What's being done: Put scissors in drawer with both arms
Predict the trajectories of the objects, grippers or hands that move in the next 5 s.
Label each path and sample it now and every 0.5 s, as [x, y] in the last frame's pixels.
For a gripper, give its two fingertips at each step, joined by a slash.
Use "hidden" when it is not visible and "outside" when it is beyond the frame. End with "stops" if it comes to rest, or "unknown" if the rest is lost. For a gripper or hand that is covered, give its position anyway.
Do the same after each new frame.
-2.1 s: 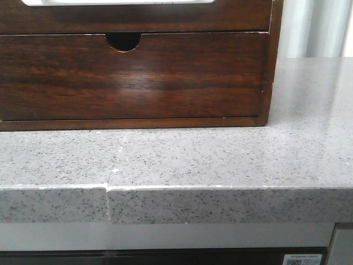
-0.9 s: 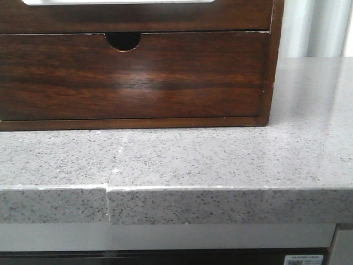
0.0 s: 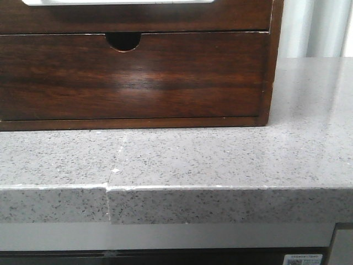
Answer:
dark wooden drawer with white handle: [135, 16] [135, 16] [135, 16] [135, 16] [135, 16] [135, 16] [135, 16] [135, 16] [135, 16] [137, 16] [150, 24]
left gripper: outside outside outside outside outside outside [31, 11]/[23, 2] [58, 13]/[44, 2] [61, 9]/[52, 1] [47, 5]/[41, 1] outside

